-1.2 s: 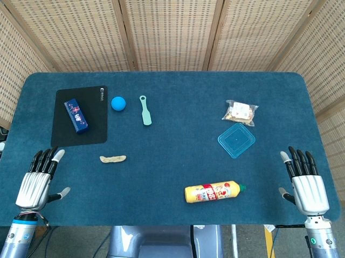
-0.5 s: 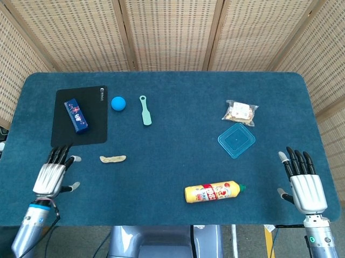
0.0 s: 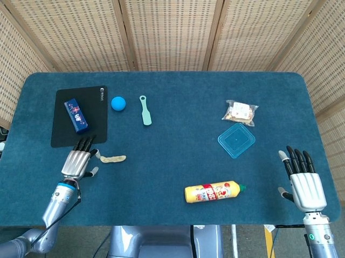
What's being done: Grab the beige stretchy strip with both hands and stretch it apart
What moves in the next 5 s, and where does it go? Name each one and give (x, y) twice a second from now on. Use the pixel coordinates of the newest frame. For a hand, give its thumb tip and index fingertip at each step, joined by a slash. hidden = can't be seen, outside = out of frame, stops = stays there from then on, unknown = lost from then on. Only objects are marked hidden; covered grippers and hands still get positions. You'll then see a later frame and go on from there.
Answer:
beige stretchy strip: (113, 159) (113, 159) (113, 159) (114, 158) (114, 158) (114, 158) (115, 157) (124, 156) (145, 155) (168, 154) (182, 155)
left robot hand: (97, 168)/(99, 157) (102, 165)/(104, 158) (106, 164)/(108, 157) (107, 163)/(108, 157) (107, 161)/(108, 156) (107, 160)/(108, 156) (108, 159)/(109, 155) (115, 157)/(115, 153) (136, 156)/(137, 152) (158, 155)/(159, 152) (172, 155)/(173, 152)
right robot hand: (279, 188)/(280, 152) (279, 188)/(280, 151) (279, 188)/(280, 151) (279, 188)/(280, 151) (278, 188)/(279, 151) (278, 188)/(279, 152) (278, 189)/(278, 152) (273, 188)/(272, 152) (261, 183)/(256, 148) (241, 175)/(235, 147) (221, 169)/(214, 147)

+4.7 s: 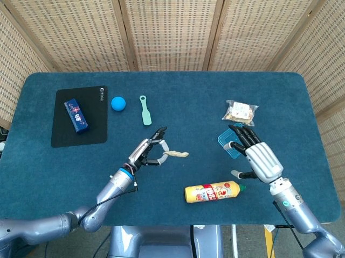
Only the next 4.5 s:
beige stretchy strip: (176, 154) (186, 155) (188, 156) (189, 156) (190, 155) (190, 156) (191, 156) (193, 156) (194, 153) (195, 147)
left robot hand: (167, 155)/(168, 152) (176, 156)/(177, 153) (178, 156)/(179, 152) (180, 156)/(180, 153) (180, 158)/(181, 154) (180, 159)/(181, 155) (180, 160)/(181, 156) (180, 159)/(181, 156) (176, 157)/(177, 154) (163, 150)/(164, 147)
right robot hand: (232, 172)/(225, 148) (213, 167)/(206, 146) (200, 165)/(194, 149) (194, 162)/(191, 150) (194, 159)/(192, 151) (195, 159)/(194, 153) (196, 159)/(195, 155) (199, 157)/(197, 154) (203, 154)/(201, 151) (210, 148)/(208, 145)

